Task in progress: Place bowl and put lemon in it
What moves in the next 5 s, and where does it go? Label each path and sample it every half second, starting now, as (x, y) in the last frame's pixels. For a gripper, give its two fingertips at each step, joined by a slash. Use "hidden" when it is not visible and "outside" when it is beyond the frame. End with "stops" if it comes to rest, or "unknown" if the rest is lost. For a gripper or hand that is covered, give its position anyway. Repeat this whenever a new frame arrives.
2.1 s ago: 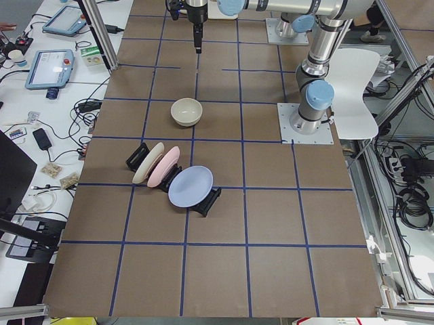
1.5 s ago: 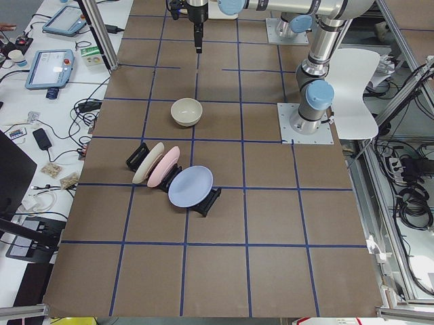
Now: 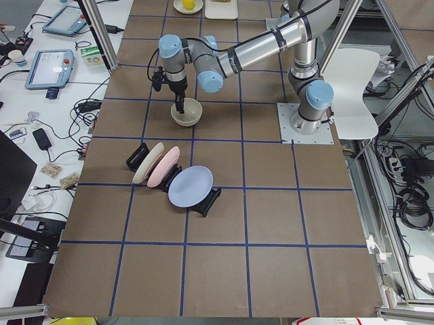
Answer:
cream bowl: (186, 112) (186, 112) (186, 111) (184, 110) (182, 109) (183, 95) (184, 79) (185, 63) (188, 60) (191, 60) (195, 61)
robot's left gripper: (182, 113)/(183, 98) (184, 122)/(185, 107) (181, 127)/(182, 112) (182, 129)/(182, 116) (182, 123)/(182, 123) (183, 114)/(183, 114) (183, 94)/(183, 94) (186, 72)/(186, 72) (194, 66)/(194, 66) (195, 68)/(195, 68) (199, 74)/(198, 69)
robot's right gripper: outside outside outside outside outside outside (185, 7)/(185, 0) (187, 10)/(187, 3) (187, 10)/(187, 3) (187, 8)/(187, 3) outside

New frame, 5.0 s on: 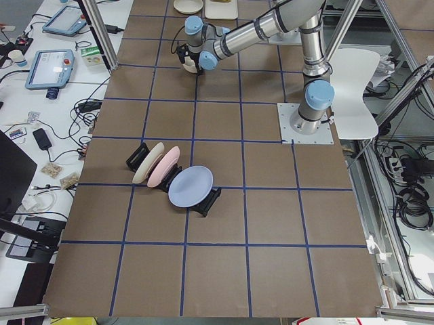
yellow lemon: hidden hidden (177, 21) (186, 39) (193, 54) (194, 57) (195, 60) stops
robot's left gripper: (199, 74)/(198, 69) (195, 67)/(193, 54) (197, 65)/(197, 52) (206, 60)/(207, 46) (208, 58)/(210, 44) (208, 57)/(210, 43) (209, 56)/(210, 42) (210, 55)/(211, 41) (209, 55)/(210, 41) stops
robot's right gripper: outside (176, 7)/(175, 2) (176, 30)/(176, 25) (186, 53)/(186, 47) (191, 61)/(191, 55) (192, 62)/(192, 54) (189, 53)/(189, 43) (194, 28)/(194, 18) outside outside outside

